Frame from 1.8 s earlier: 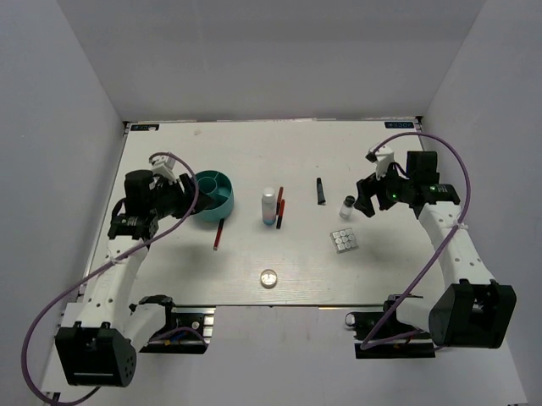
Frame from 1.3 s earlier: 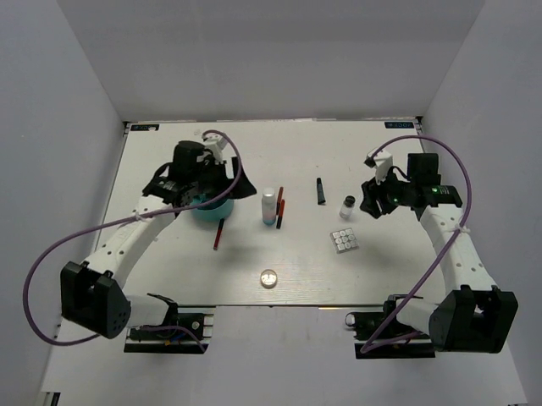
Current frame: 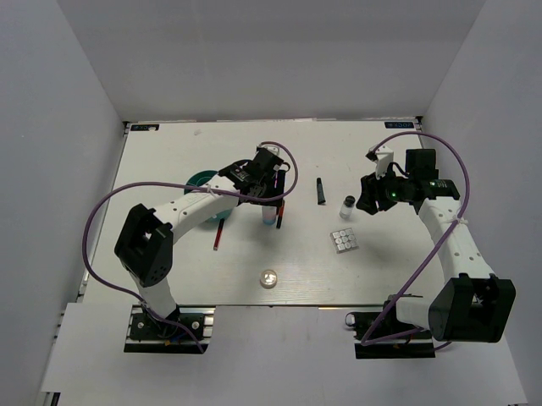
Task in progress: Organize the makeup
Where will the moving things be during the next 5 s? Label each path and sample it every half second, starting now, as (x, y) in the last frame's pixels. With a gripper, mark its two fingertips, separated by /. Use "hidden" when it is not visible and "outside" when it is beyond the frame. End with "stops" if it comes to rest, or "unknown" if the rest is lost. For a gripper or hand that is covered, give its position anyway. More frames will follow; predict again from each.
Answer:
white bottle with blue base: (268, 206) (269, 207) (262, 196) (249, 171) hidden hidden hidden (206, 183) stops
robot's left gripper: (256, 199)/(277, 202) (262, 200)/(276, 201) (257, 197)/(271, 198) (221, 160)/(237, 158) (188, 164)/(204, 160) (193, 174)/(208, 170) (195, 177)/(210, 173) (192, 177)/(214, 172) (213, 161)/(221, 160) (235, 231)/(250, 234) (217, 241)/(230, 245)
robot's right gripper: (357, 205)/(369, 198) (357, 205)/(369, 198) (357, 204)/(369, 196) (357, 206)/(369, 198) (357, 208)/(368, 200) (357, 208)/(368, 200) (356, 209)/(368, 202) (356, 209)/(368, 202) (355, 212)/(366, 205) (348, 216)/(357, 209) (348, 220)/(357, 212)

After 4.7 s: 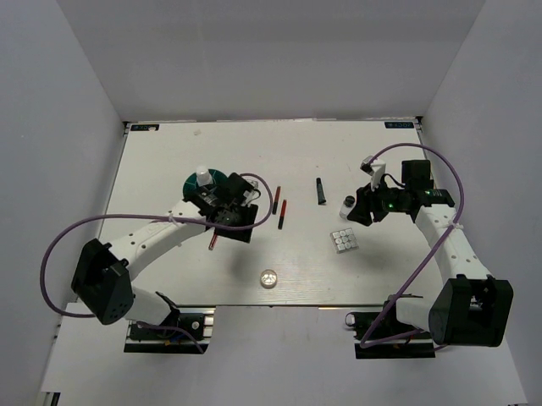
red lip gloss with black cap: (217, 235) (217, 235) (217, 235) (217, 235) (218, 235) (224, 237) (232, 240) (241, 246) (240, 230) (211, 183) hidden
robot's left gripper: (232, 236)/(248, 240) (215, 236)/(228, 240) (213, 234)/(225, 238) (213, 234)/(223, 238) (215, 230)/(223, 234) (225, 232)/(232, 235) (235, 233)/(244, 237) (247, 236)/(249, 238) (253, 216)/(256, 217) (210, 163)/(213, 162) (163, 161)/(166, 159)

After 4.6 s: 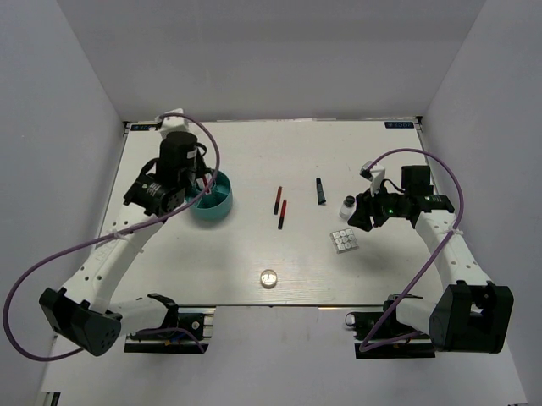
robot's left gripper: (196, 159)/(200, 158) (162, 161)/(165, 159) (169, 168)/(171, 166) (174, 177)/(176, 175) (177, 179)/(180, 177) (178, 186)/(187, 180) (171, 172)/(182, 165) (230, 174)/(248, 171) (277, 176)/(284, 176) (267, 190)/(281, 191) (270, 194)/(282, 195)
robot's right gripper: (348, 221)/(358, 213) (349, 222)/(358, 213) (349, 222)/(358, 213) (349, 223)/(359, 214) (349, 223)/(359, 214) (349, 223)/(359, 214) (347, 225)/(360, 213) (341, 214)/(355, 200) (355, 196)/(360, 194) (353, 197)/(369, 190) (352, 200)/(369, 193)

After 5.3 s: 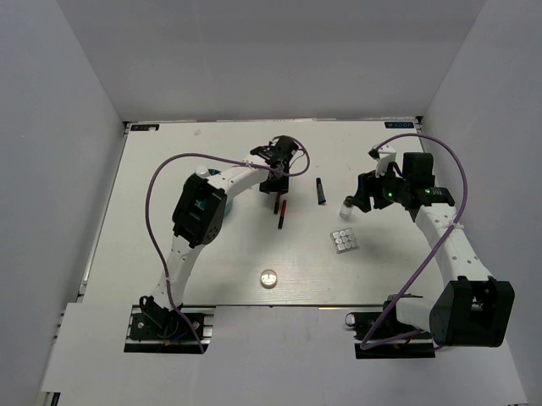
dark red lip gloss with black cap: (278, 200) (276, 200) (275, 201) (264, 179) (213, 182) hidden hidden hidden hidden hidden hidden
robot's left gripper: (269, 192)/(280, 193) (274, 192)/(279, 192) (274, 194)/(276, 194) (263, 160)/(266, 159) (196, 171)/(199, 169) (164, 179)/(167, 177) (167, 174)/(170, 173) (174, 171)/(176, 170) (176, 177)/(178, 175) (179, 183)/(182, 181) (174, 184)/(185, 176)

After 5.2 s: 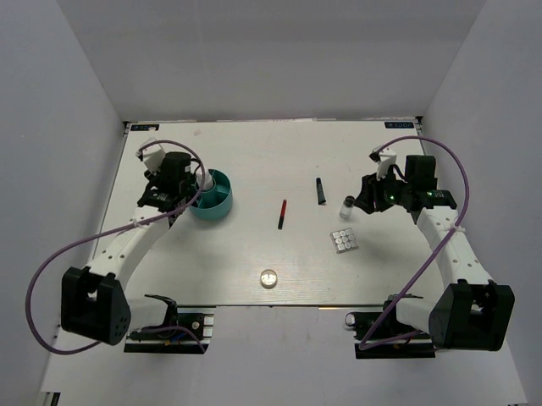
orange-red lip gloss with black cap: (282, 214) (282, 214) (282, 214) (282, 214) (279, 210) (271, 197) (262, 183) (242, 172) hidden hidden hidden
robot's left gripper: (170, 181)/(182, 172) (219, 161)/(241, 152) (284, 190)/(297, 190) (278, 208)/(288, 210) (278, 206)/(289, 208) (281, 206)/(286, 207) (283, 202)/(286, 202) (213, 156)/(215, 154) (164, 168)/(166, 166) (169, 173)/(171, 171) (176, 175)/(178, 174)

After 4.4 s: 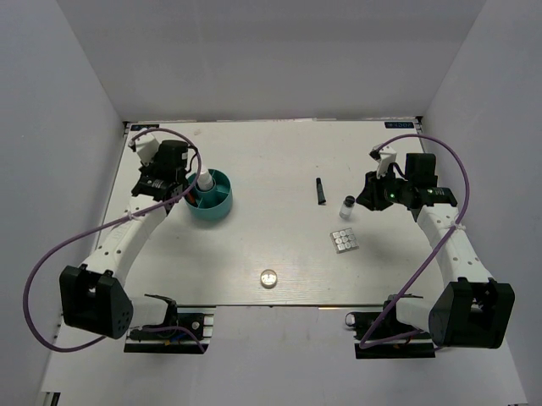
small clear bottle with black cap: (347, 207) (347, 207) (347, 207) (347, 207) (347, 207) (347, 207) (347, 207) (347, 207) (347, 207) (337, 196) (294, 164)
robot's left gripper: (165, 173)/(167, 172) (175, 175)/(177, 173) (177, 182)/(179, 181) (178, 183)/(181, 181) (177, 185)/(183, 181) (160, 175)/(181, 161) (198, 193)/(220, 186) (211, 219)/(230, 213) (211, 220)/(231, 214) (209, 221)/(229, 215) (202, 200)/(221, 196)
robot's right gripper: (357, 199)/(361, 197) (358, 199)/(362, 197) (358, 199)/(362, 197) (357, 200)/(362, 197) (357, 200)/(362, 197) (353, 202)/(365, 195) (349, 205)/(363, 195) (345, 210)/(360, 200) (344, 207)/(354, 200) (341, 203)/(349, 197) (297, 161)/(302, 153)

